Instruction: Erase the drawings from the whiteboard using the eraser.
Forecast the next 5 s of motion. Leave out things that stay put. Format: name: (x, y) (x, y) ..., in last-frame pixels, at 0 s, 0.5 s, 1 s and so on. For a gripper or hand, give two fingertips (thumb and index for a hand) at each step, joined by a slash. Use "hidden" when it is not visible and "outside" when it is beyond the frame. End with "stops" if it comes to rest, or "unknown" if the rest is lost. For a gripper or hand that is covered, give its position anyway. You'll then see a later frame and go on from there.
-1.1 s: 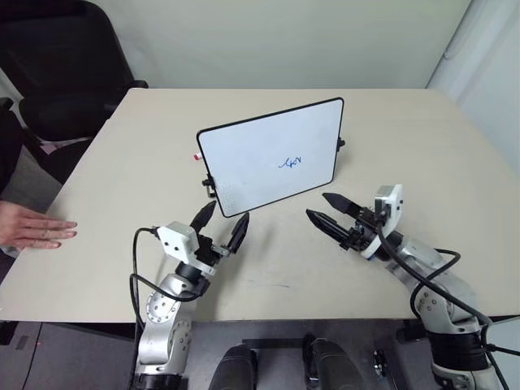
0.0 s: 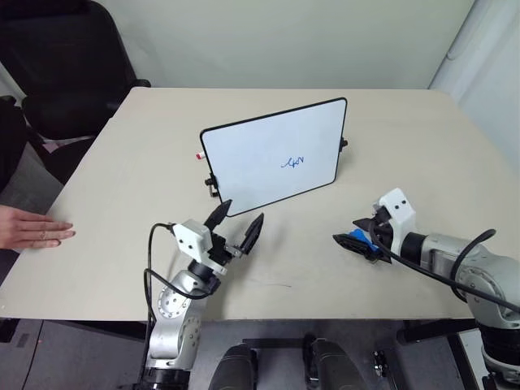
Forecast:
blue eraser: (366, 243) (366, 243) (365, 243) (351, 227) (318, 188) (303, 165) (294, 166) (284, 168) (283, 150) (276, 165) (273, 169)
left gripper: (232, 199)/(263, 213) (245, 205)/(277, 220) (246, 204)/(277, 219) (245, 204)/(276, 219) (241, 205)/(272, 219) (237, 204)/(269, 218) (235, 205)/(268, 218) stops
right gripper: (332, 236)/(353, 222) (347, 246)/(367, 233) (354, 249)/(370, 240) (343, 230)/(355, 226) (310, 191)/(321, 189) (297, 168)/(309, 167) (288, 169)/(299, 167) (278, 171)/(290, 167) (278, 154)/(289, 151) (271, 168)/(282, 164) (268, 172)/(279, 168)
human hand: (37, 214)/(72, 225) (31, 219)/(59, 231) (22, 227)/(41, 239) outside outside outside outside outside outside outside outside

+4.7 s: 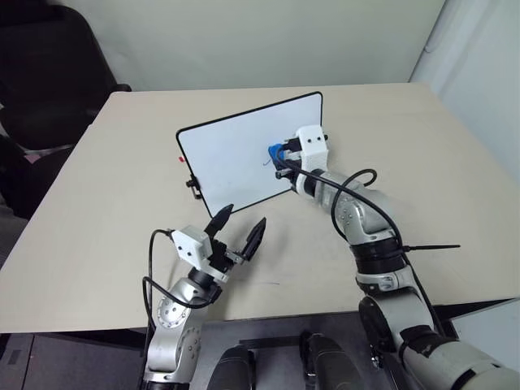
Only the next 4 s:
blue eraser: (277, 154) (270, 179) (263, 145) (271, 163) (279, 181) (282, 166) (297, 161) (319, 174) (340, 187)
right gripper: (272, 158)/(284, 154) (265, 181)/(276, 176) (259, 150)/(271, 146) (267, 167)/(278, 162) (274, 184)/(285, 178) (277, 169)/(288, 164) (292, 165)/(303, 160) (314, 178)/(325, 172) (336, 191)/(347, 185)

